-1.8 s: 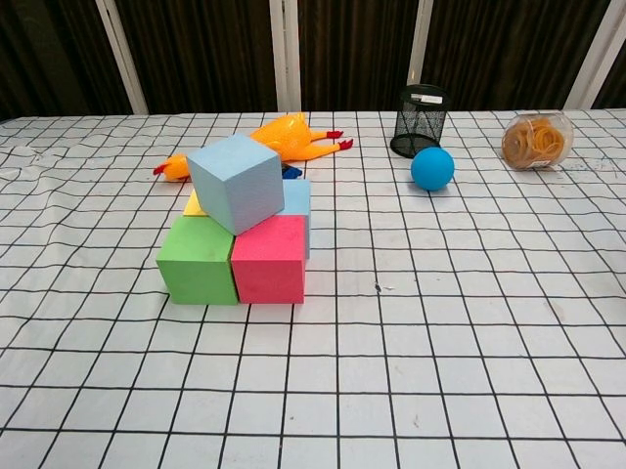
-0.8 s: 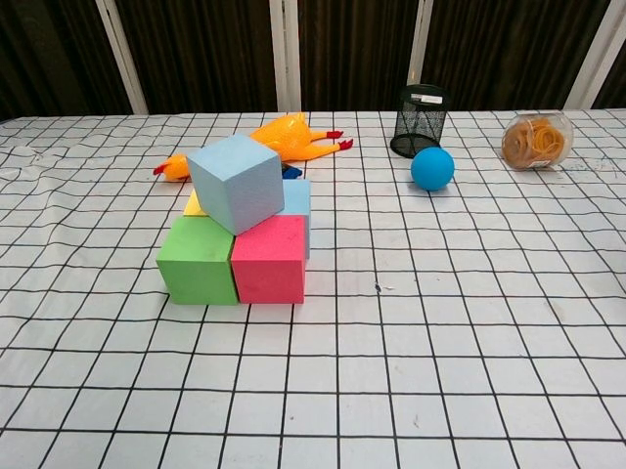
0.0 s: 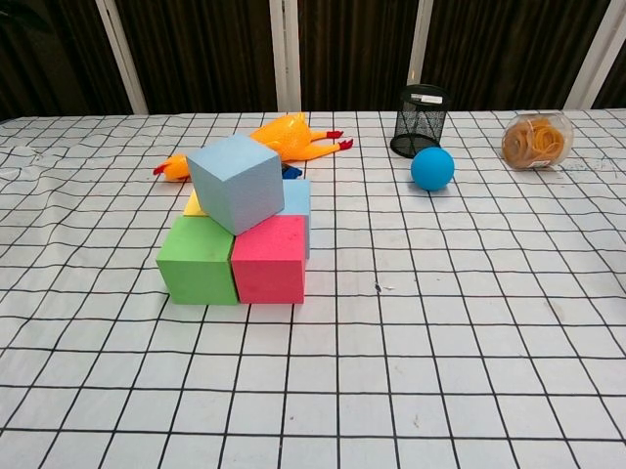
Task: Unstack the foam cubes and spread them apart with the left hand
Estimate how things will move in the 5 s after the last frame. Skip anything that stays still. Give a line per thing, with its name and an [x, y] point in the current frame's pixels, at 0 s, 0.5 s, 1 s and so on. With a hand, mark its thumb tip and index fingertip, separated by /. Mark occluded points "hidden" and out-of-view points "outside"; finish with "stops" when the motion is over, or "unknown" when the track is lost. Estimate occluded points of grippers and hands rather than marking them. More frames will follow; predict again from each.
light blue foam cube: [237, 183] [237, 183] [237, 183] [235, 183] [204, 155] [73, 109] [73, 143] [138, 149] [167, 138] [185, 137] [185, 137]
left robot hand: [0, 122]/[49, 29] [92, 164]/[170, 81] [171, 198]/[245, 111] [214, 213]/[276, 140] [206, 188]/[251, 131] [72, 146]/[122, 91] [59, 169]/[109, 111] [111, 187]/[163, 109] [69, 225]/[138, 141] [0, 274]/[86, 192] [104, 295]/[178, 207]

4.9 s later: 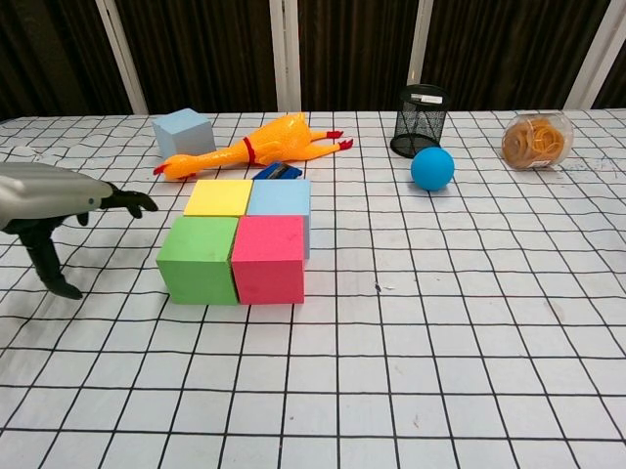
green foam cube: [202, 260] [204, 260] [208, 262] [152, 260] [51, 259] [16, 271] [14, 276] stops
yellow foam cube: [221, 219] [239, 219] [263, 220] [268, 219] [266, 218] [266, 218] [266, 218] [266, 218] [265, 219] [263, 225] [275, 240]
red foam cube: [270, 259] [272, 260] [276, 263] [277, 264] [277, 264] [277, 264] [277, 264] [277, 264] [277, 264] [281, 269] [307, 288]
light blue foam cube: [280, 219] [297, 218] [323, 216] [330, 216] stops
left robot hand: [80, 297]/[156, 209] [139, 292]/[206, 209] [170, 287]/[229, 217] [122, 285]/[177, 217] [26, 284]/[79, 215] [0, 273]/[84, 188] [80, 242]/[156, 149] [186, 241]/[241, 151] [232, 253]/[281, 169] [245, 250]/[287, 184] [259, 265]/[299, 199]

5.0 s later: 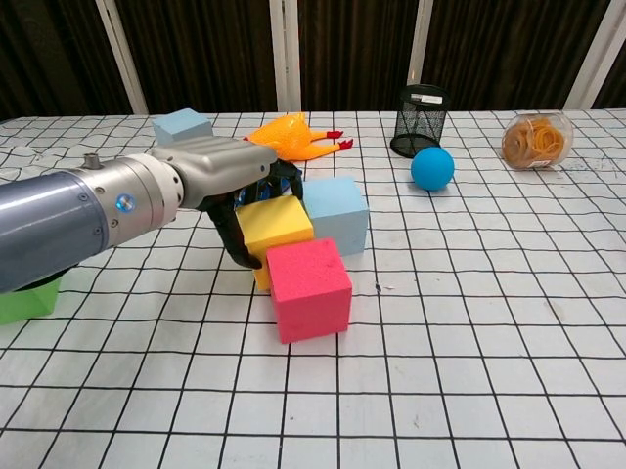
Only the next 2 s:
yellow foam cube: [276, 241] [297, 265] [202, 210] [179, 201] [181, 230]
red foam cube: [309, 289] [360, 358] stops
left robot hand: [260, 266]/[299, 200] [274, 289]/[324, 216] [178, 235]/[233, 166] [154, 218]/[213, 144] [160, 209]/[222, 109]

